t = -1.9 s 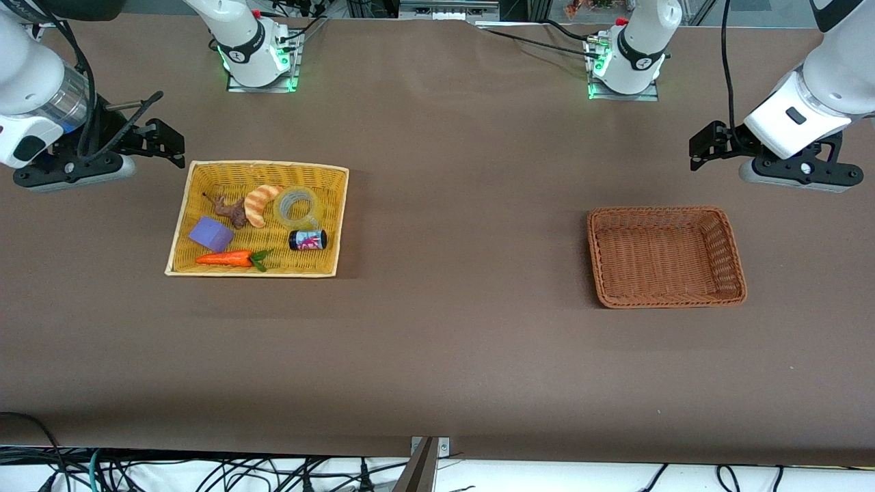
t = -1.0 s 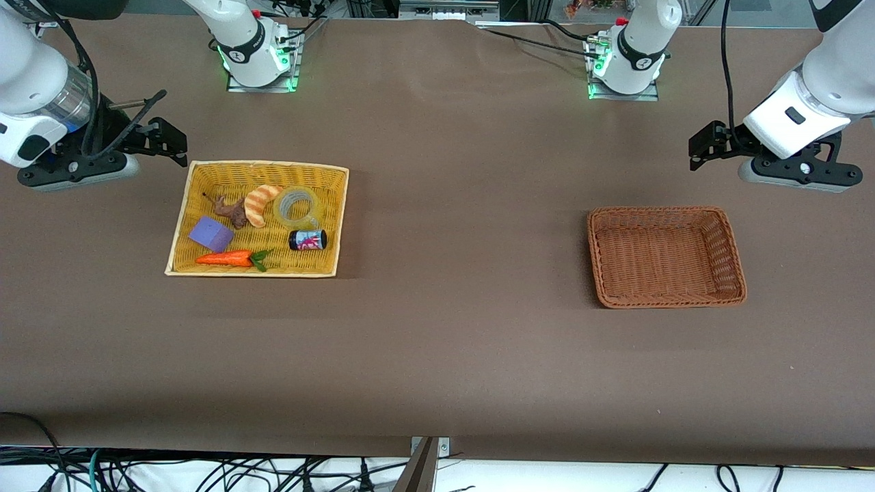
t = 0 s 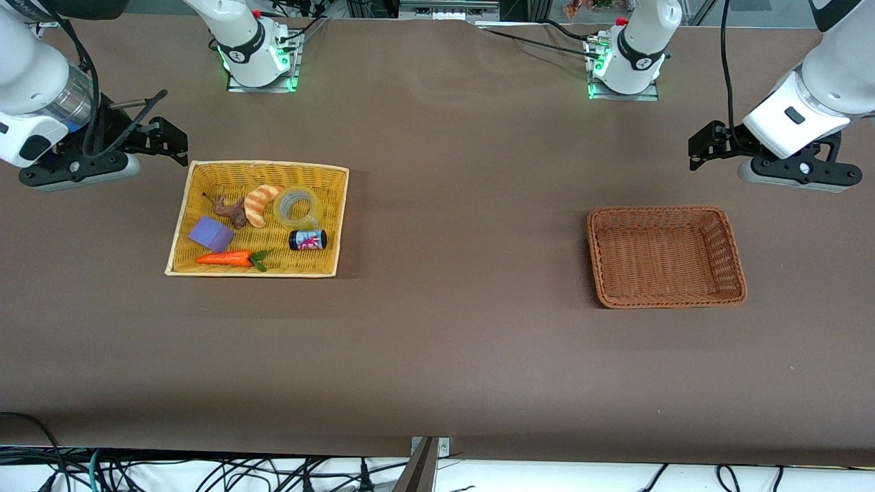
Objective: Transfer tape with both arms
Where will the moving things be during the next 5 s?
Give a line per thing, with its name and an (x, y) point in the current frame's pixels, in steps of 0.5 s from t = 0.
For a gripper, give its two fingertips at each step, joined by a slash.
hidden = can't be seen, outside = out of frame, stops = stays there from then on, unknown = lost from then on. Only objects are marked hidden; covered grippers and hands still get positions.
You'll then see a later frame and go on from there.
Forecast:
yellow tape roll: (297, 206) (297, 206) (297, 206) (297, 206) (297, 206) (297, 206) (297, 206) (297, 206) (297, 206) (305, 213) (362, 215)
robot's right gripper: (131, 173)/(184, 163) (131, 172)/(185, 162) (131, 172)/(185, 162) (133, 172)/(186, 162) (180, 192)/(228, 182) (249, 213)/(290, 206) (261, 204)/(298, 198) (259, 216)/(293, 213) (271, 216)/(290, 214) (278, 214)/(286, 213) (320, 215)/(330, 214)

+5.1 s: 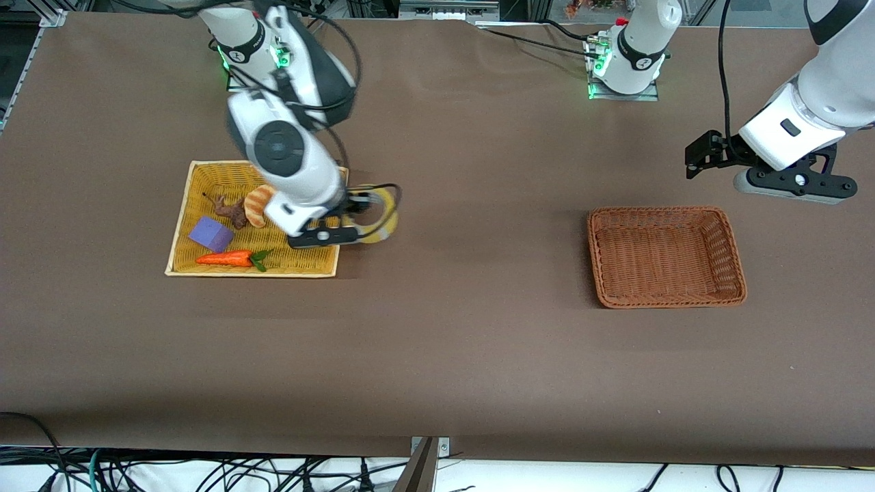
yellow tape roll: (375, 215) (441, 213) (489, 213) (481, 218) (479, 220) (479, 220) (479, 220) (479, 220) (479, 220) (479, 220) (498, 217)
robot's left gripper: (690, 173)/(746, 181) (691, 174)/(746, 182) (689, 174)/(745, 182) (679, 178)/(733, 187) (670, 187)/(723, 196) (633, 177)/(682, 191) (543, 210)/(582, 225) (485, 201)/(520, 217) (487, 216)/(518, 234) (489, 225)/(506, 236) (501, 226)/(508, 230)
robot's right gripper: (341, 214)/(350, 214) (444, 209)/(453, 210) (465, 208)/(473, 209) (454, 212)/(476, 216) (422, 228)/(460, 233) (320, 238)/(366, 236) (195, 199)/(246, 192) (148, 180)/(201, 175) (147, 181)/(200, 176) (135, 183)/(189, 179) (138, 184)/(191, 179)

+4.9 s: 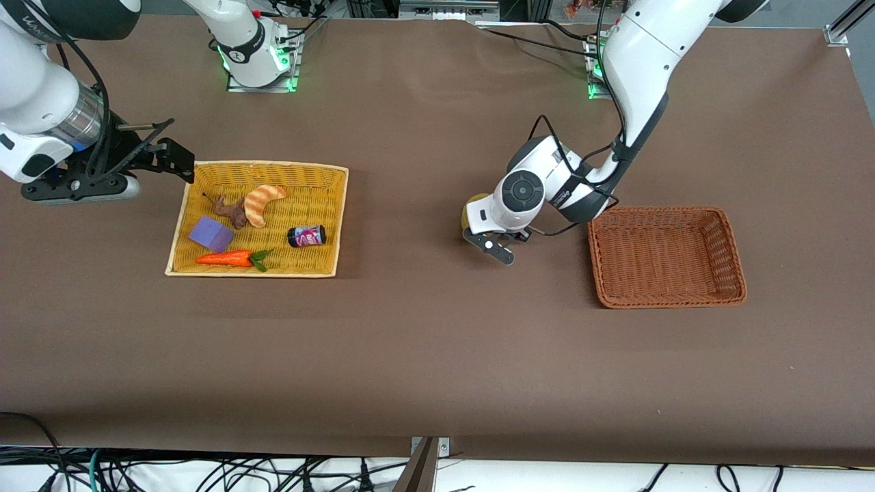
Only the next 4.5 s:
yellow tape roll: (484, 217) (539, 217) (575, 230) (611, 243) (639, 253) stops
robot's left gripper: (497, 226)/(504, 230) (554, 227)/(563, 232) (652, 255)/(660, 261) (651, 262)/(660, 272) (639, 243)/(672, 271) (634, 220)/(677, 246) (698, 207)/(753, 221) (720, 195)/(778, 201) (705, 185)/(759, 192) (711, 185)/(767, 191)

